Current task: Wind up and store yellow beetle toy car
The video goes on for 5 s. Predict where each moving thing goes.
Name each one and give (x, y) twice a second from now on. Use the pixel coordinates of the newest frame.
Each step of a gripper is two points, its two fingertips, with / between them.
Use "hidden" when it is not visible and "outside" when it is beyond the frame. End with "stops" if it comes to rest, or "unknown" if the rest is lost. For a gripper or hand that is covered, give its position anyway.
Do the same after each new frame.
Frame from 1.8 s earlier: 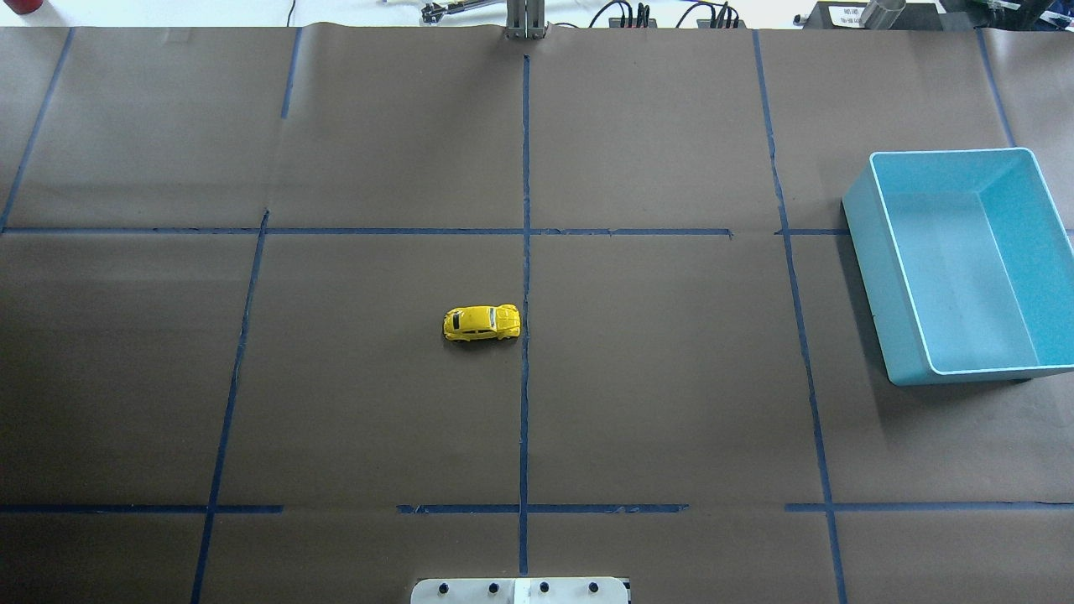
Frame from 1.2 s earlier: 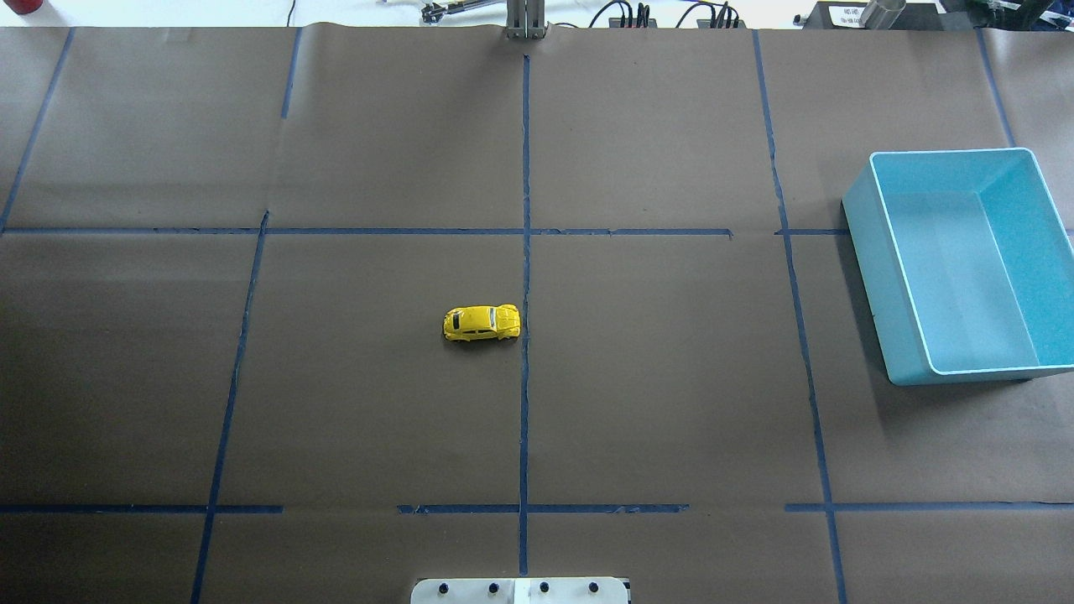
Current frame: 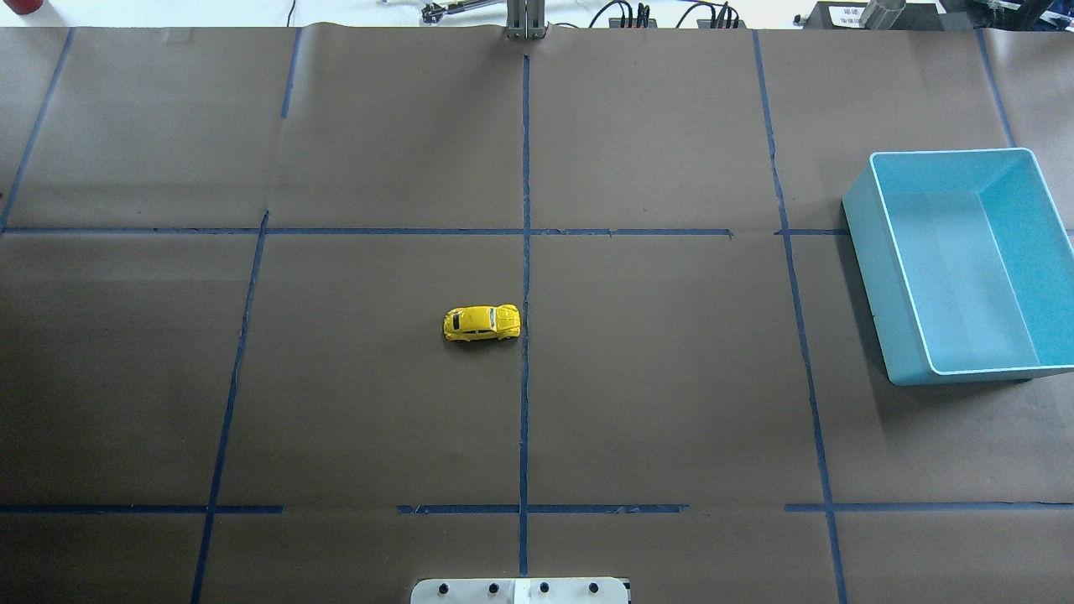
robot's left gripper: outside (139, 182)/(183, 218) (261, 201)/(297, 249) (369, 226)/(400, 281) (474, 277)/(499, 335) (505, 293)/(510, 354) (496, 286)/(497, 346) (493, 285)/(495, 345) (498, 294)/(499, 353) stops

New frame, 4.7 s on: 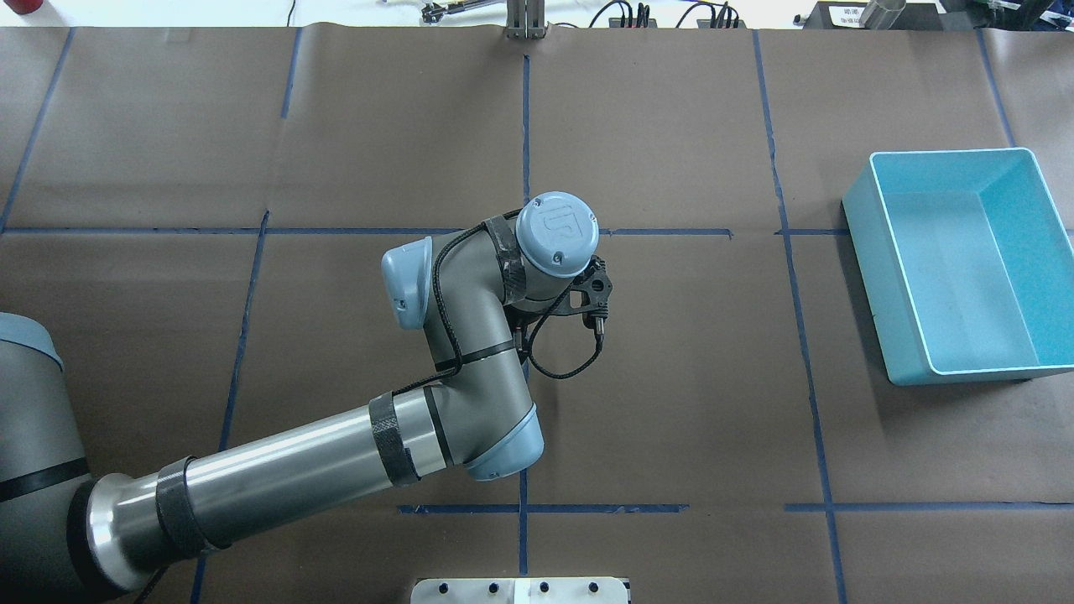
yellow beetle toy car: hidden hidden hidden hidden hidden (549, 325) (557, 330) (559, 333) (546, 335) (529, 334) (494, 329)
robot's left gripper: (505, 294)/(504, 351) (505, 297)/(504, 351) (506, 301)/(505, 347) (507, 305)/(506, 341) (515, 305)/(513, 337) (560, 307)/(557, 340) (586, 317)/(582, 350) (586, 319)/(582, 353) (577, 323)/(573, 356) (554, 320)/(550, 353) (518, 315)/(514, 347)

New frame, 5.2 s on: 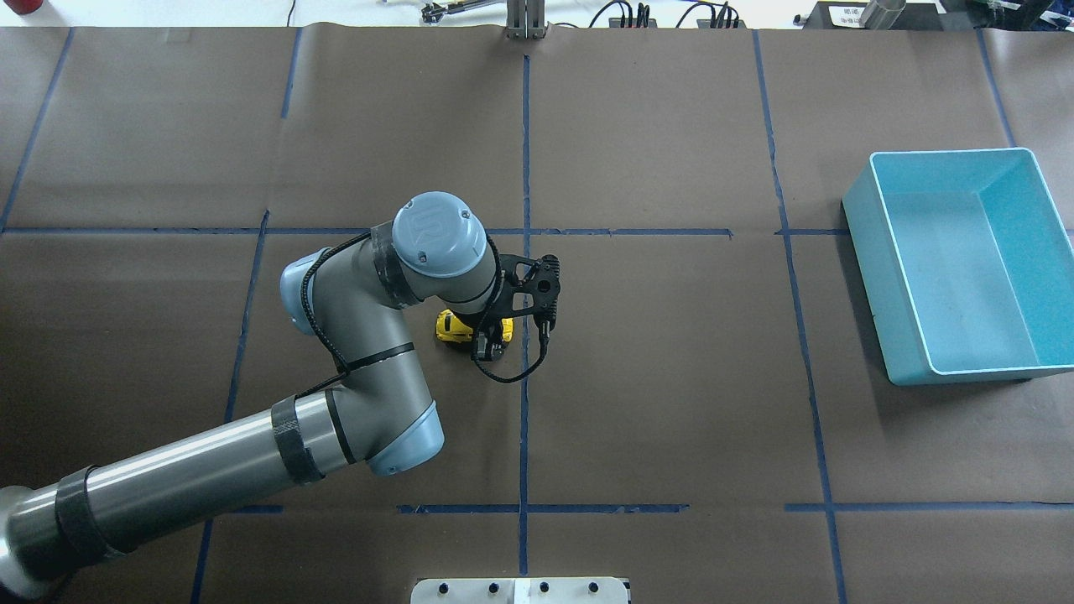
yellow beetle toy car: (475, 327) (551, 329) (627, 331) (791, 340) (832, 344) stops
robot's left gripper: (505, 313)/(502, 345) (463, 302)/(459, 341) (388, 262)/(383, 321) (305, 222)/(304, 282) (180, 215)/(186, 277) outside outside outside outside outside outside
robot's right gripper: outside outside outside outside outside outside outside outside outside (1014, 298)/(1016, 231) (919, 329)/(907, 262)

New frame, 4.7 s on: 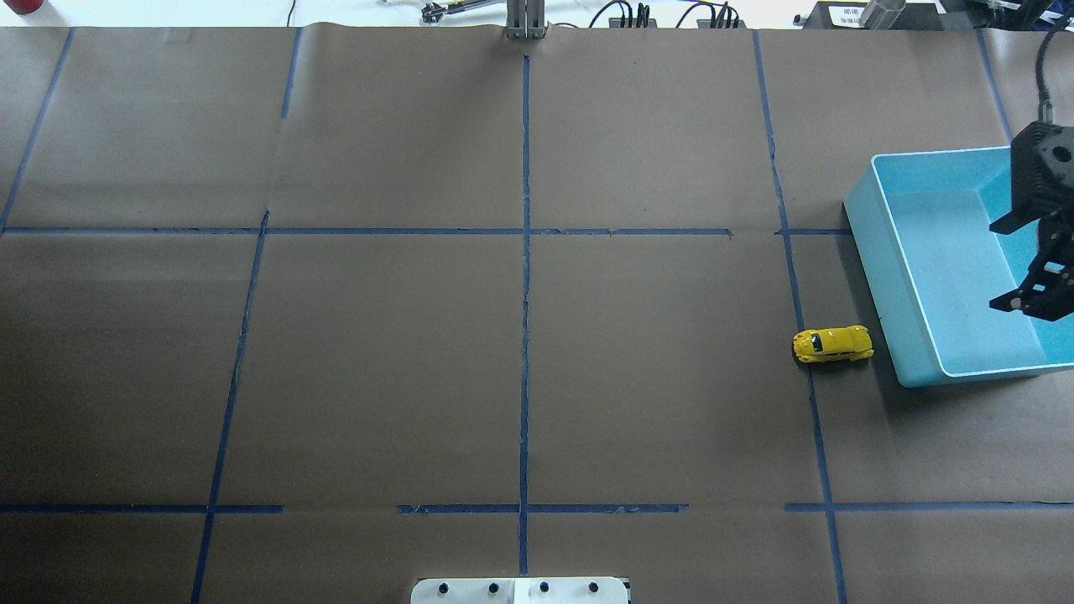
yellow beetle toy car: (832, 344) (832, 344) (832, 344) (832, 344) (832, 344) (832, 344) (832, 344) (836, 339) (889, 318) (946, 295) (1002, 273)
robot's right gripper: (975, 313)/(969, 244) (897, 339)/(883, 274) (862, 360)/(845, 299) (849, 377)/(830, 318) (845, 383)/(826, 325) (835, 379)/(816, 323) (824, 364)/(813, 332) (832, 352)/(823, 322) (868, 317)/(859, 284) (971, 279)/(958, 246) (1001, 296)/(989, 265)

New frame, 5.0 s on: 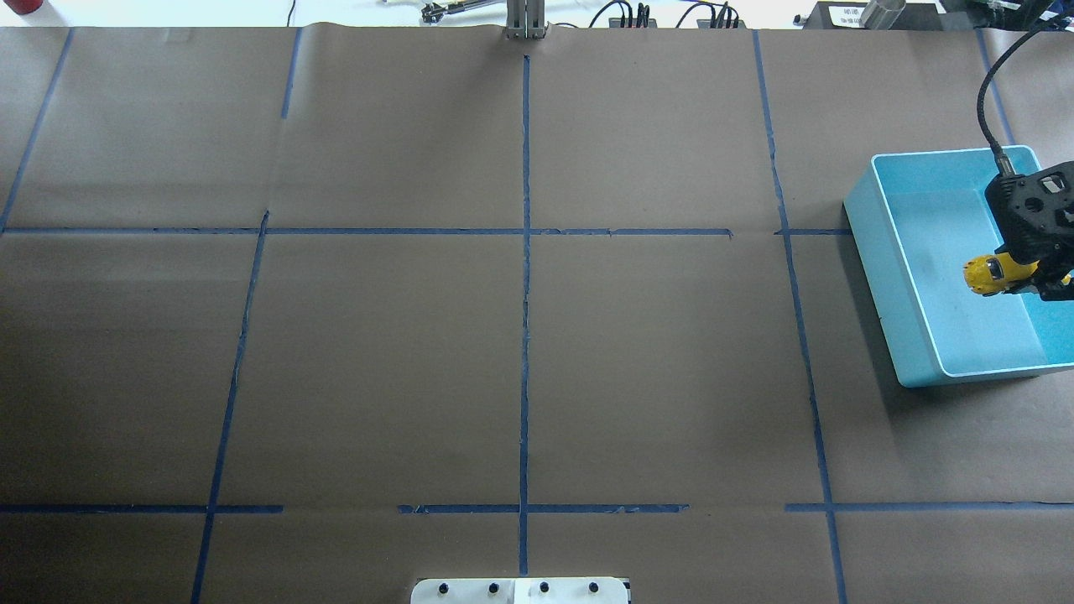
yellow beetle toy car: (1005, 272) (987, 273) (969, 273) (940, 280) stops
robot's right gripper: (1000, 296)/(988, 265) (976, 296)/(967, 268) (937, 294)/(928, 267) (929, 304)/(916, 261) (969, 272)/(957, 215) outside outside outside outside outside outside

